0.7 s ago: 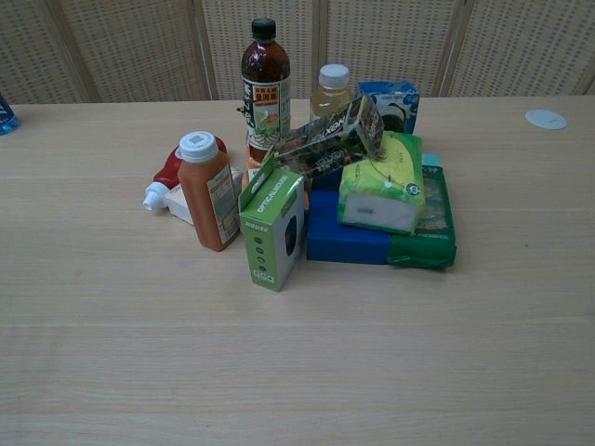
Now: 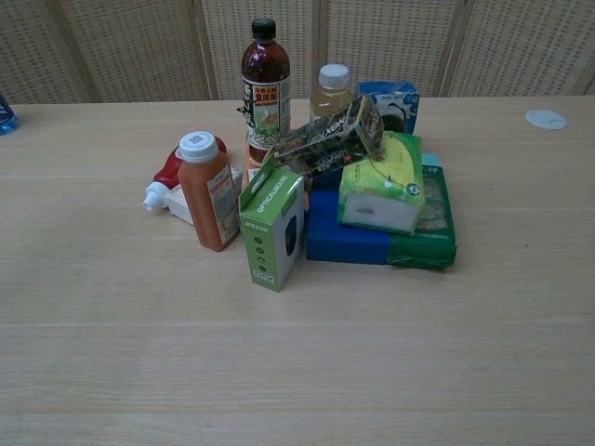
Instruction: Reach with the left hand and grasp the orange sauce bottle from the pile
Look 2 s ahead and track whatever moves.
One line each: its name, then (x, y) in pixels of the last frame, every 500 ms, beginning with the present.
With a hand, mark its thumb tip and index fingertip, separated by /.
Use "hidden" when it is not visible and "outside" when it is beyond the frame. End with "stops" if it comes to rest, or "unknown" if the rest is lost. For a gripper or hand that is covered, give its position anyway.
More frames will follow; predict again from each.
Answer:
left robot hand: outside (58, 184)/(146, 83) (127, 203)/(208, 116) (185, 213)/(256, 135) (197, 203)/(239, 150)

